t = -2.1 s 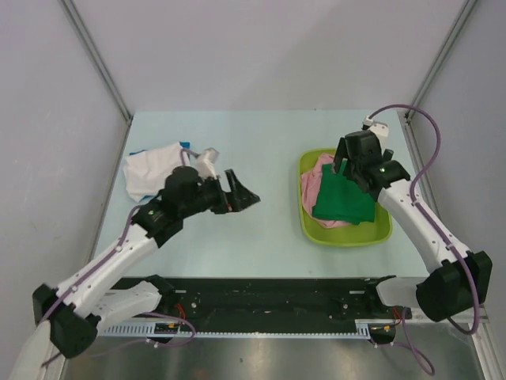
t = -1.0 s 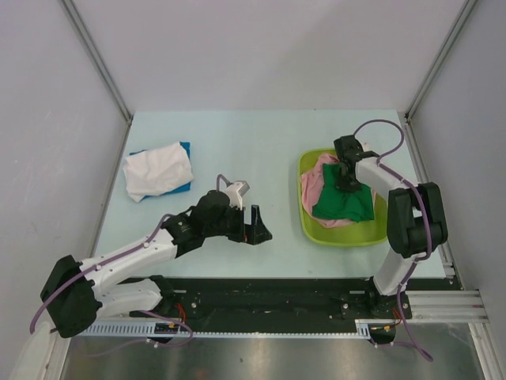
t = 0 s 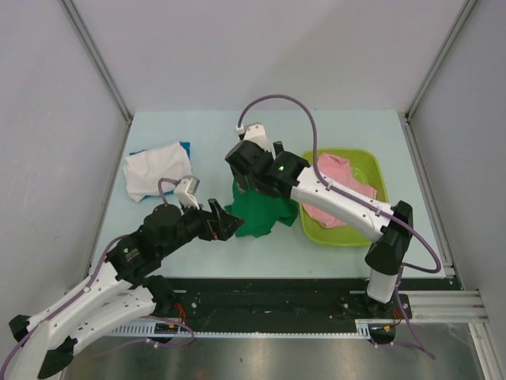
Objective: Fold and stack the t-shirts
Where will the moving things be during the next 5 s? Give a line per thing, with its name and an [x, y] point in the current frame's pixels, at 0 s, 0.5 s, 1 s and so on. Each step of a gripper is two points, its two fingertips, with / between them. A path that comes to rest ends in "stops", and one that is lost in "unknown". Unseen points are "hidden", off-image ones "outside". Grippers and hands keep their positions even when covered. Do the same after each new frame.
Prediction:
lime green plastic bin: [345, 198] [345, 198] [347, 199] [385, 216] [390, 201] [388, 180] [383, 155] [381, 142] [382, 138] [384, 134] [385, 127]
pink t-shirt: [336, 192] [336, 192] [339, 192] [386, 192] [395, 206] [395, 193] [390, 165] [391, 152] [398, 149] [402, 144] [398, 136]
robot's left gripper: [222, 216]/[244, 219] [229, 221]/[251, 222] [234, 222]/[255, 224] [234, 226]/[256, 228] [237, 227]/[259, 229] [235, 222]/[258, 223] [235, 219]/[258, 221] [234, 217]/[257, 217] [235, 218]/[257, 217] stops
robot's right gripper: [248, 179]/[278, 170] [302, 189]/[332, 188] [297, 240]/[325, 236] [320, 231]/[320, 231] [333, 203]/[335, 204] [334, 156]/[336, 156] [323, 110]/[345, 119] [314, 139]/[339, 145] [341, 187]/[366, 195] [347, 175]/[368, 186] [341, 149]/[362, 160]

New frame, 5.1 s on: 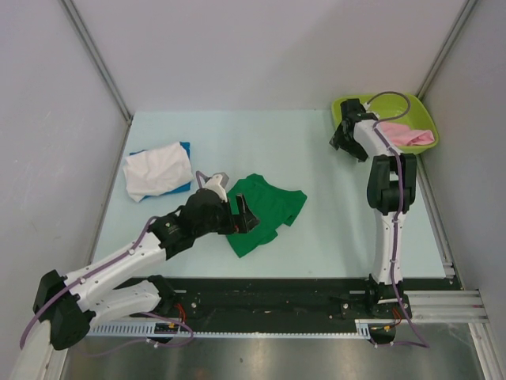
green t-shirt: [259, 211] [259, 211] [259, 211] [260, 210] [271, 190] [284, 193] [292, 224] [290, 226] [291, 224] [292, 223] [268, 234]
robot's left gripper: [235, 221]/[258, 220] [221, 217]/[246, 215] [205, 226]/[228, 218] [205, 227]/[229, 220] [206, 219]/[229, 212] [204, 219]/[227, 212] [234, 250]/[253, 249] [232, 254]/[254, 253] [242, 240]/[263, 239] [252, 227]/[252, 227] [223, 164]/[240, 161]
robot's right gripper: [341, 149]/[361, 160] [316, 160]/[342, 165] [295, 192]/[316, 192] [301, 193]/[301, 193] [279, 110]/[279, 110] [346, 162]/[361, 163] [330, 190]/[365, 190] [320, 203]/[353, 201] [322, 211]/[353, 208] [323, 211]/[355, 209] [318, 211]/[350, 208]

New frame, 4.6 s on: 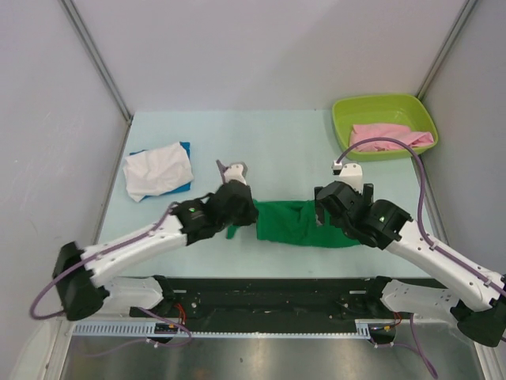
green t-shirt: [294, 222] [257, 238] [253, 240] [253, 240] [253, 240] [253, 240] [253, 240] [253, 240] [252, 240] [251, 239] [271, 216]
robot's left gripper: [257, 211]/[257, 211] [219, 173]/[243, 165] [233, 214]/[257, 213] [225, 248]/[248, 251] [234, 240]/[255, 245] [233, 244]/[252, 250] [231, 248]/[245, 252] [238, 248]/[238, 248] [234, 239]/[234, 239] [222, 230]/[222, 230] [191, 185]/[191, 185]
robot's right gripper: [323, 211]/[355, 209] [316, 211]/[348, 208] [305, 227]/[334, 220] [301, 243]/[328, 234] [301, 242]/[329, 235] [303, 244]/[331, 237] [303, 243]/[331, 236] [303, 245]/[331, 238] [313, 249]/[329, 246] [321, 239]/[321, 239] [343, 170]/[343, 170]

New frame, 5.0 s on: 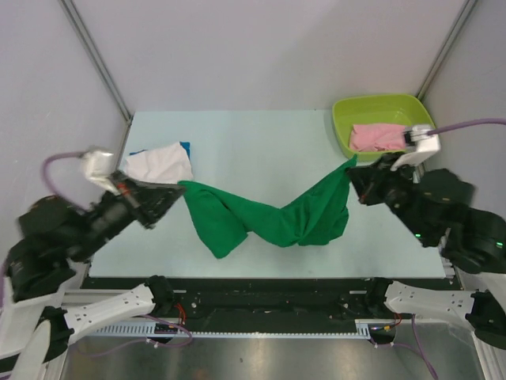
green t-shirt: [273, 214] [255, 222] [304, 205] stops
robot's left gripper: [185, 184]/[185, 184] [167, 165]/[167, 165] [210, 171]/[232, 162] [215, 173]/[238, 168] [238, 238]/[260, 241] [247, 233]/[267, 240] [240, 237]/[257, 244] [243, 243]/[258, 251] [246, 244]/[247, 245] [242, 234]/[242, 234] [207, 232]/[207, 232]
robot's right gripper: [347, 167]/[347, 167] [357, 132]/[357, 132] [333, 136]/[356, 147] [341, 154]/[369, 165] [336, 212]/[363, 223] [333, 223]/[360, 233] [331, 224]/[358, 234] [331, 224]/[357, 234] [330, 225]/[355, 234] [331, 230]/[356, 240] [336, 242]/[359, 256]

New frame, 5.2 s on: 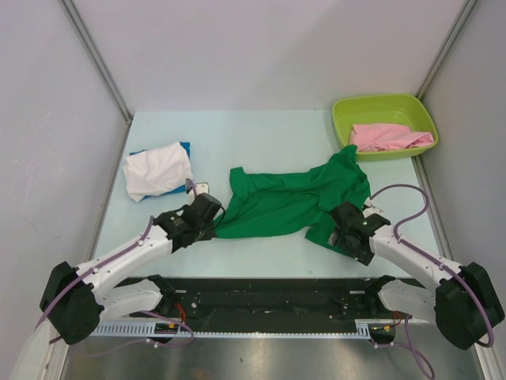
green t-shirt: [303, 203] [303, 203] [303, 203] [301, 200] [268, 195] [258, 184] [267, 156] [262, 98] [249, 142] [246, 168] [259, 157]
robot's left gripper: [208, 230]/[208, 230] [208, 227]/[208, 227] [208, 227]/[208, 227] [204, 226]/[204, 226] [183, 162]/[183, 162] [132, 115]/[132, 115] [183, 86]/[183, 86] [135, 44]/[135, 44] [169, 165]/[169, 165] [167, 182]/[167, 182] [114, 71]/[114, 71]
robot's right gripper: [336, 245]/[358, 258] [342, 248]/[361, 260] [345, 246]/[359, 255] [348, 246]/[348, 246] [360, 154]/[360, 154] [378, 89]/[378, 89] [343, 58]/[343, 58] [337, 18]/[337, 18] [311, 159]/[311, 159] [321, 185]/[321, 185] [355, 67]/[355, 67]

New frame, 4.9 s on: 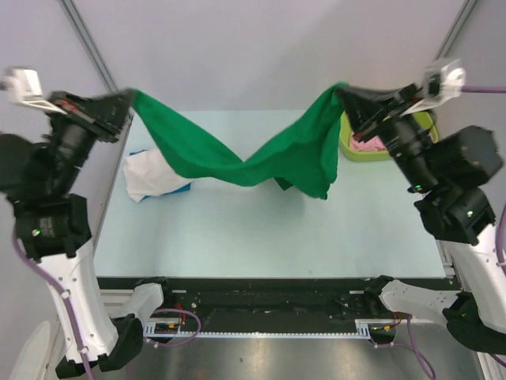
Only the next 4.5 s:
green t-shirt: [253, 150] [287, 186] [265, 135] [252, 119] [256, 146] [258, 162] [260, 176] [262, 189] stops
robot's left gripper: [130, 87]/[130, 87] [100, 78]/[100, 78] [138, 22]/[138, 22] outside [173, 130]/[173, 130] [186, 192]/[186, 192] [187, 215]/[188, 214] [174, 218]/[187, 210] [177, 201]/[189, 192] [177, 190]/[188, 180]
robot's right gripper: [341, 85]/[341, 85] [459, 25]/[459, 25] outside outside [316, 140]/[316, 140] [315, 204]/[315, 204] [314, 237]/[314, 237] [311, 263]/[336, 255] [320, 187]/[346, 194] [301, 141]/[323, 148]

